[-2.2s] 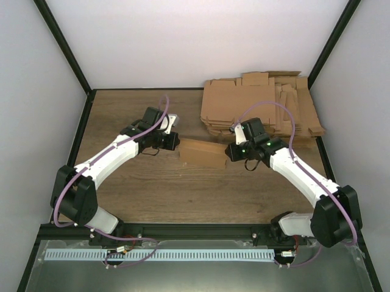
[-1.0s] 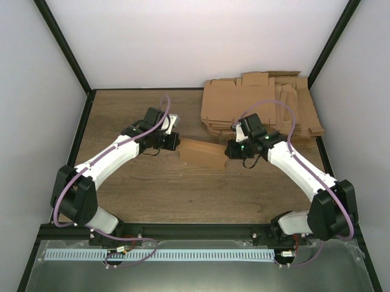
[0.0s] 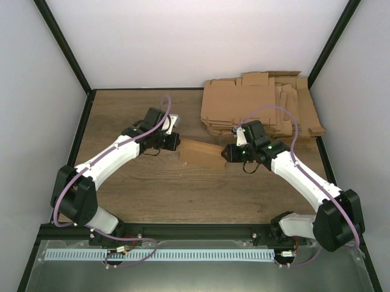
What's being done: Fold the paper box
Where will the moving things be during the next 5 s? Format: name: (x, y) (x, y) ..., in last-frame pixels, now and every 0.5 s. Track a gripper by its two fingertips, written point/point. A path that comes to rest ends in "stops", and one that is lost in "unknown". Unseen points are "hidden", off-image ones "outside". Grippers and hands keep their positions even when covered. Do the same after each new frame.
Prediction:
robot's left gripper: (179, 142)/(179, 142) (181, 143)/(182, 143) (181, 143)/(182, 143) (181, 143)/(182, 143) (181, 143)/(182, 143) (181, 143)/(182, 143) (181, 143)/(182, 143) (181, 144)/(181, 144) (181, 146)/(181, 146) (177, 147)/(182, 148) (158, 134)/(178, 137)
robot's right gripper: (222, 154)/(228, 154) (219, 150)/(236, 150) (229, 145)/(240, 146) (228, 142)/(237, 145) (226, 142)/(236, 147) (227, 147)/(232, 150) (229, 149)/(231, 150) (227, 152)/(231, 153) stops

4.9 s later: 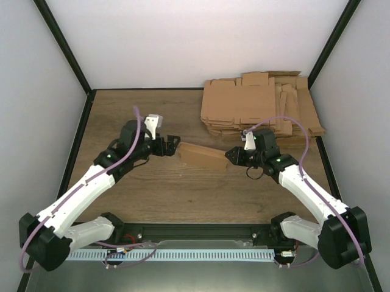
robot's left gripper: (160, 135)/(180, 139) (159, 135)/(175, 129) (168, 145)/(181, 136) (167, 151)/(178, 139) (170, 149)/(178, 137) (176, 150)/(181, 141) (179, 147)/(181, 143) (180, 146)/(180, 145) (177, 151)/(183, 142) (179, 155)/(186, 144) (181, 152)/(186, 145)

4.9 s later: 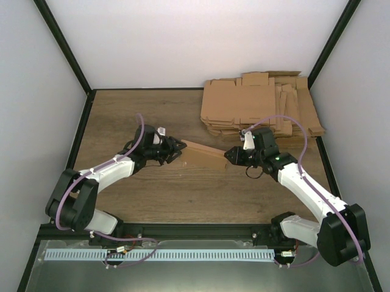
robot's right gripper: (225, 155)/(229, 156) (225, 157)/(231, 158) (225, 156)/(237, 158) (230, 167)/(234, 169) (227, 157)/(233, 159) (226, 146)/(226, 146) (224, 148)/(224, 148) (223, 152)/(223, 152) (223, 152)/(223, 152) (222, 151)/(222, 151) (222, 155)/(222, 155)

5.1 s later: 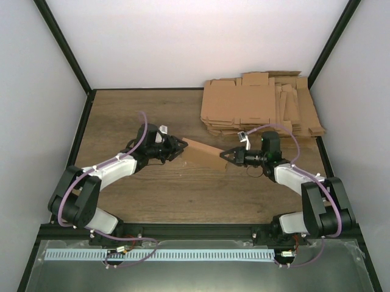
brown cardboard box: (205, 153) (204, 153) (204, 153) (204, 153) (205, 153) (205, 153) (203, 152) (203, 152) (202, 152) (200, 160) (196, 175)
robot's left gripper: (183, 150)/(187, 144) (177, 153)/(185, 144) (176, 133)/(180, 129) (187, 139)/(187, 139) (188, 141)/(188, 141) (188, 141)/(188, 141) (186, 136)/(186, 135) (183, 136)/(183, 136) (182, 137)/(183, 137) (181, 138)/(182, 138) (167, 148)/(174, 143)
robot's right gripper: (221, 155)/(221, 155) (221, 155)/(221, 155) (221, 155)/(221, 155) (221, 154)/(221, 154) (222, 151)/(222, 151) (216, 148)/(216, 148) (214, 146)/(214, 146) (214, 146)/(214, 146) (215, 140)/(215, 140) (214, 146)/(214, 146) (215, 180)/(216, 181)

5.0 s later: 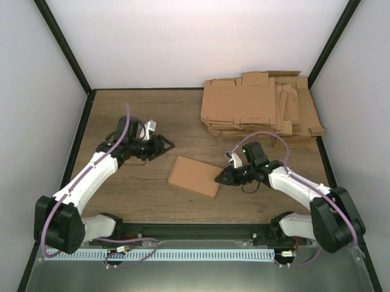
brown cardboard box: (196, 176) (192, 174) (188, 171) (177, 162) (162, 148) (149, 136) (143, 133) (117, 119) (113, 117) stops
robot's left gripper: (166, 150)/(174, 146) (175, 187)/(178, 185) (178, 191)/(179, 190) (144, 152)/(144, 152) (151, 163)/(162, 156) (159, 163)/(172, 157) (154, 153)/(164, 147) (130, 131)/(138, 124) (122, 136)/(132, 127) (114, 132)/(133, 124) (107, 131)/(128, 126)
robot's right gripper: (215, 180)/(217, 180) (218, 180)/(225, 181) (217, 185)/(224, 187) (169, 144)/(178, 146) (191, 150)/(200, 151) (202, 147)/(212, 146) (206, 145)/(216, 144) (209, 146)/(221, 145) (214, 143)/(226, 141) (235, 137)/(256, 134) (254, 132)/(275, 131)

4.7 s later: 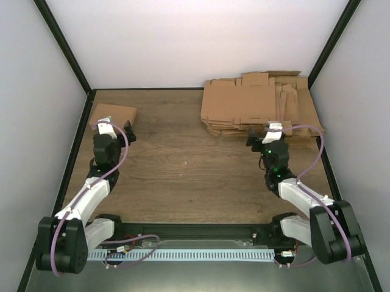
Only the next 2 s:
robot's left gripper: (107, 127)/(129, 121) (103, 130)/(125, 125) (107, 134)/(129, 130) (109, 132)/(131, 130) (109, 134)/(131, 133)
robot's right gripper: (250, 127)/(272, 127) (252, 133)/(274, 131) (252, 137)/(273, 135) stops

